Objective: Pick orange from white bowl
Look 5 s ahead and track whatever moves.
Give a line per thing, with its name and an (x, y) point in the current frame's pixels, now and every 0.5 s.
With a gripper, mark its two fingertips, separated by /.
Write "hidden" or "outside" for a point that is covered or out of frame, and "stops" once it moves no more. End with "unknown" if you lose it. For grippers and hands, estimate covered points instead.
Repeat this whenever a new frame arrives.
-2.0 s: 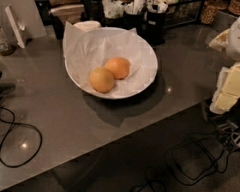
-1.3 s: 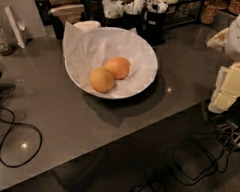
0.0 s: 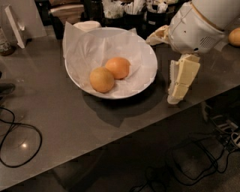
robot gripper: (147, 42)/(172, 102) (127, 37)/(156, 89) (107, 31)/(139, 77) (95, 27)/(128, 69) (99, 25)/(128, 69) (104, 25)/(129, 70) (114, 30)/(135, 73) (113, 34)/(133, 73) (112, 40)/(128, 70) (113, 44)/(126, 69) (112, 47)/(124, 71)

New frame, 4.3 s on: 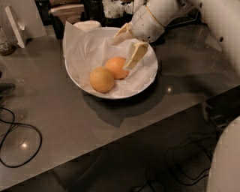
bright orange: (118, 68) (118, 68) (118, 68) (118, 68) (118, 68) (118, 68) (118, 68) (117, 68) (118, 68) (120, 63) (121, 58)
robot gripper: (113, 43)/(126, 69) (112, 46)/(125, 71) (112, 49)/(124, 73) (113, 52)/(124, 75) (116, 56)/(125, 78) (117, 57)/(125, 78) (117, 57)/(125, 78) (117, 57)/(124, 78) (118, 57)/(125, 78) (118, 50)/(125, 74) (117, 44)/(127, 71)

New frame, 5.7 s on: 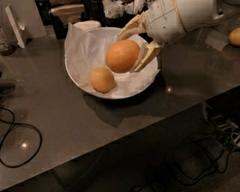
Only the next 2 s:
bright orange: (123, 56) (129, 69) (131, 79) (131, 88) (131, 96)
robot gripper: (117, 40)/(132, 72) (123, 52)/(139, 86) (124, 60)/(143, 98) (123, 67)/(145, 108) (123, 73)/(148, 119)

